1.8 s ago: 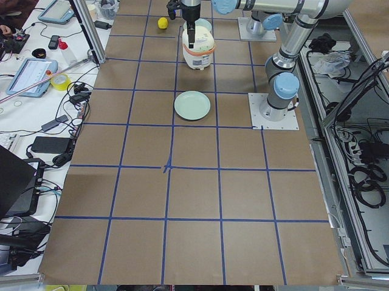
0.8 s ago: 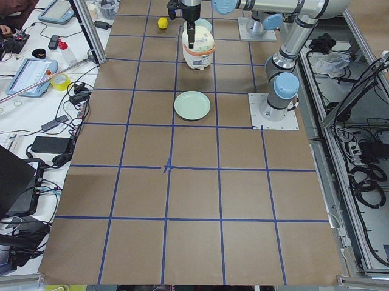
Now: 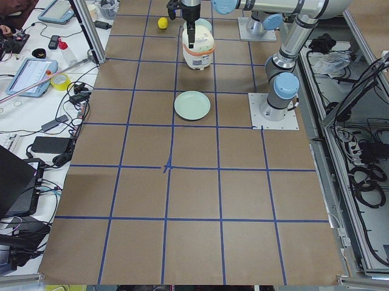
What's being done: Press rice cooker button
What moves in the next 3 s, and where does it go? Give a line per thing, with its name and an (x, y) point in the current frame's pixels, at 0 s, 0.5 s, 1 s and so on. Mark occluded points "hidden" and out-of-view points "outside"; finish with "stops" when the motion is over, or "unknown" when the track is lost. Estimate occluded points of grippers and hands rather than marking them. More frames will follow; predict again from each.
white rice cooker lid: (199, 38) (203, 33) (206, 30) stops

